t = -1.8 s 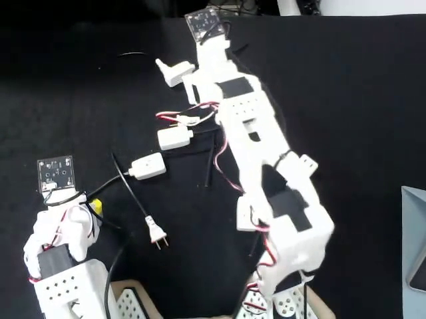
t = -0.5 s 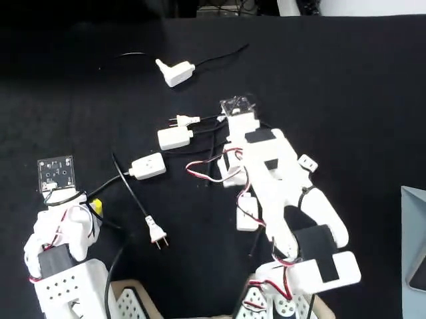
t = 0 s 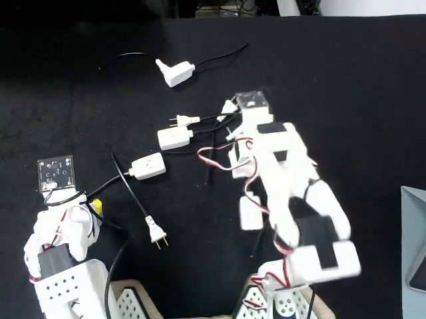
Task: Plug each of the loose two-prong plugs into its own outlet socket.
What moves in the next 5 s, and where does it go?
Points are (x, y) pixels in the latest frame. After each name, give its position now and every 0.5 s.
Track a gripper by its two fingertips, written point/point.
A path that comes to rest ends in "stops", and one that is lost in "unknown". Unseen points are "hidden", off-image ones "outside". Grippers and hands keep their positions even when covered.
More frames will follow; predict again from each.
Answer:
white two-prong plug with black cord: (238, 134) hidden hidden (174, 228) (171, 232) (171, 232) (171, 232) (171, 232) hidden hidden hidden
white two-prong plug with black cord: (227, 110) (208, 121) (225, 106) (221, 104) stops
left gripper: (91, 201)/(97, 199) (91, 201)/(97, 199) (91, 201)/(97, 199) (91, 201)/(97, 199) (85, 201)/(92, 200) (82, 202)/(89, 201) stops
right gripper: (252, 163)/(258, 161) (233, 154)/(239, 150) (205, 186)/(209, 180) (198, 186)/(203, 178) (182, 190)/(191, 178) (171, 202)/(184, 188) (166, 212)/(181, 198) (164, 219)/(179, 204) (163, 234)/(178, 221) (164, 235)/(178, 223) (165, 233)/(173, 226)

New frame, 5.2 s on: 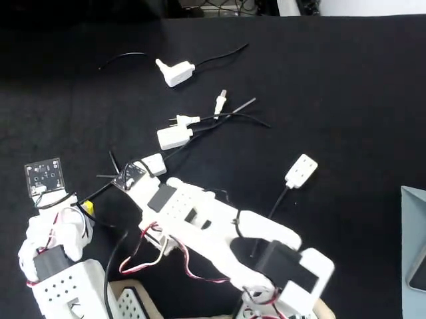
white two-prong plug with black cord: hidden hidden hidden (179, 183) (174, 192) (189, 185) (214, 175) (265, 157) (273, 156) (284, 156) (284, 156)
left gripper: (82, 202)/(89, 201) (77, 198)/(86, 197) (81, 176)/(103, 170) (98, 158)/(129, 151) (117, 151)/(150, 150) (112, 153)/(147, 153) (117, 157)/(149, 161) (154, 169)/(174, 185) (177, 169)/(183, 193) (186, 178)/(190, 202) (187, 183)/(190, 199)
right gripper: (166, 233)/(172, 227) (166, 209)/(174, 202) (173, 191)/(184, 182) (170, 189)/(183, 178) (165, 198)/(178, 187) (179, 190)/(191, 180) (203, 178)/(214, 171) (254, 157)/(267, 153) (261, 155)/(273, 152) (272, 155)/(285, 152) (272, 155)/(285, 152)

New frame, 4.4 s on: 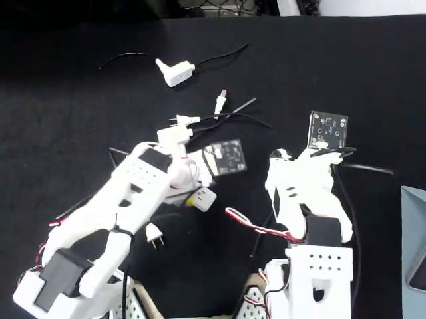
white outlet socket with black cord: (198, 195) hidden hidden (230, 168) (230, 168) (230, 168) hidden hidden (175, 188) (176, 190) (180, 195)
white two-prong plug with black cord: (284, 156) (284, 156) (284, 156) (284, 156) (291, 158) (295, 159) (295, 159) (295, 159) (295, 159) (293, 159) (289, 158)
left gripper: (186, 177)/(190, 203) (187, 182)/(190, 199) (188, 186)/(190, 196) (182, 180)/(190, 194) (193, 167)/(207, 186) (213, 163)/(228, 183) (212, 172)/(222, 185) (180, 188)/(186, 196) (165, 191)/(172, 201) (162, 183)/(172, 195) (156, 177)/(170, 190)
right gripper: (272, 155)/(285, 152) (272, 155)/(285, 152) (272, 155)/(285, 152) (272, 155)/(285, 152) (279, 156)/(291, 154) (283, 158)/(296, 156) (283, 158)/(296, 156) (283, 158)/(296, 156) (283, 158)/(296, 156) (281, 158)/(293, 155) (277, 158)/(289, 154)

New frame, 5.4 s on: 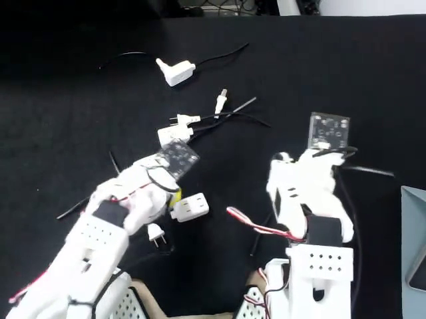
white outlet socket with black cord: (190, 207) (190, 207) (190, 207) (190, 207) (190, 207) (190, 207) (189, 209) (187, 212) (188, 197) (197, 117) (198, 70)
white two-prong plug with black cord: (285, 158) (244, 169) hidden hidden hidden hidden hidden hidden hidden hidden hidden
left gripper: (164, 185)/(178, 199) (110, 176)/(132, 177) (97, 179)/(118, 180) stops
right gripper: (274, 158)/(286, 154) (226, 175)/(238, 169) (203, 193)/(213, 187) (195, 199)/(205, 193) (200, 193)/(210, 187) (200, 196)/(211, 190) (197, 200)/(208, 193) (194, 203)/(204, 197) (195, 189)/(205, 183) (209, 110)/(220, 106) (207, 67)/(219, 62)

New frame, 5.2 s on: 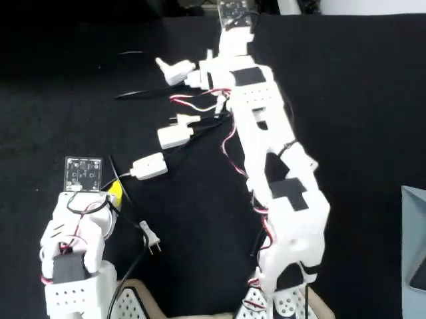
white two-prong plug with black cord: (186, 120) (186, 120) (186, 121) (186, 122) (186, 135) (186, 135) (187, 134) (192, 131) (198, 136) (195, 140) (195, 141)
white outlet socket with black cord: (174, 136) (174, 136) (173, 137) (168, 139) (168, 144) stops
right gripper: (207, 69)/(222, 65) (234, 76)/(254, 75) (238, 101)/(256, 100) (238, 114)/(252, 112) (246, 133)/(253, 132) (241, 142)/(254, 139) (200, 138)/(215, 134) (204, 142)/(212, 139) (224, 155)/(229, 150) (239, 171)/(241, 164) (252, 164)/(259, 153)

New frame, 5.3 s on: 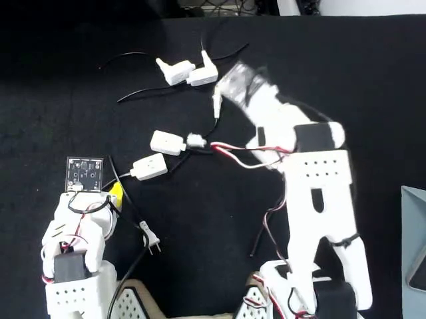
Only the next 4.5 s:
white two-prong plug with black cord: (217, 102) (217, 102) (218, 102) (226, 100) (233, 97) (250, 129) (272, 182) (272, 182) (271, 187) (269, 190)
white two-prong plug with black cord: (196, 140) (196, 141) (198, 141) (203, 140) (208, 139) (206, 147) (199, 160) stops
right gripper: (260, 156)/(271, 142) (239, 138)/(255, 129) (223, 123)/(242, 118) (228, 116)/(243, 113) (233, 110)/(243, 107) (248, 133)/(257, 132) (271, 177)/(280, 177) (276, 181)/(294, 170) (280, 186)/(296, 170) (283, 188)/(295, 176)

